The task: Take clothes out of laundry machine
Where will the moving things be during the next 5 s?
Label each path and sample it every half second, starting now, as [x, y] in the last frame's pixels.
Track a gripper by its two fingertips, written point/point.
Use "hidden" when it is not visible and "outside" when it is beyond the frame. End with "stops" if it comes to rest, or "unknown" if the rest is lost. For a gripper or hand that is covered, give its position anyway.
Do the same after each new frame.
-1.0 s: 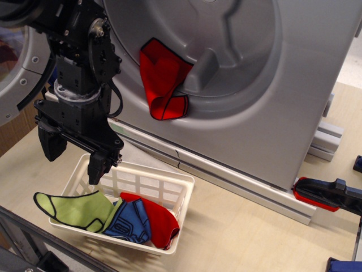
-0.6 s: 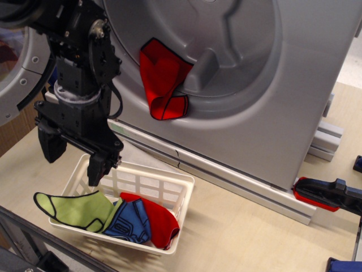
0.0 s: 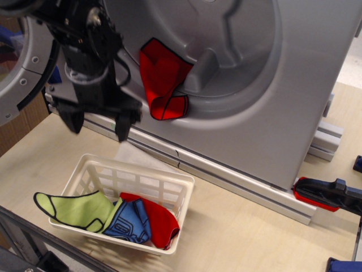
red cloth with black trim: [164, 79] [164, 79] [164, 80] [163, 83] [163, 83] [159, 83] [146, 91] [154, 151] [144, 195] [132, 199] [124, 202]
black two-finger gripper: [76, 133]/[122, 141] [104, 106]/[148, 110] [124, 96]/[166, 100] [133, 102]/[171, 109] [140, 105]/[164, 110] [141, 107]/[150, 110] [124, 118]/[135, 122] [128, 177]/[139, 182] [113, 216]/[124, 221] [97, 220]/[117, 224] [88, 222]/[113, 226]

